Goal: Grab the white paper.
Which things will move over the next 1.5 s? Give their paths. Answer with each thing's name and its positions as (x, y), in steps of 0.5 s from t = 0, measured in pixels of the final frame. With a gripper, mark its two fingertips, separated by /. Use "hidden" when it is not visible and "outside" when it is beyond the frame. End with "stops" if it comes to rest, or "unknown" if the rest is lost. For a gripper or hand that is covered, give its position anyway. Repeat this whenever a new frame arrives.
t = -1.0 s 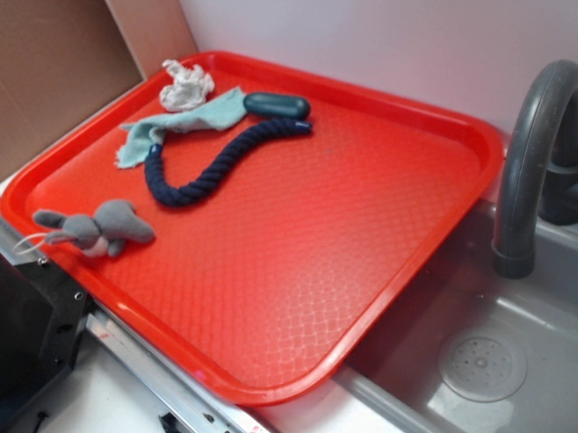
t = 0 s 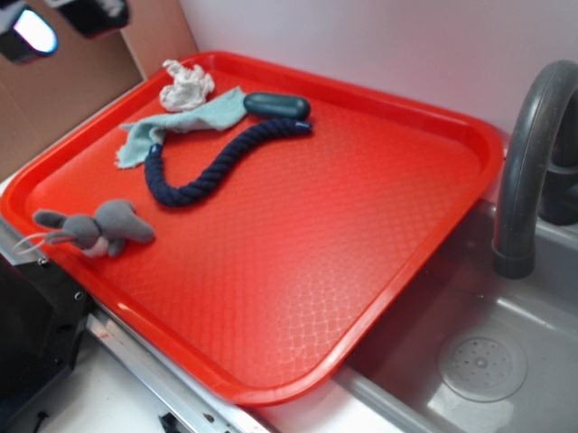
black robot gripper: (36, 56)/(104, 32) (114, 77)/(178, 50) (151, 88)/(209, 67) (164, 100)/(220, 89)

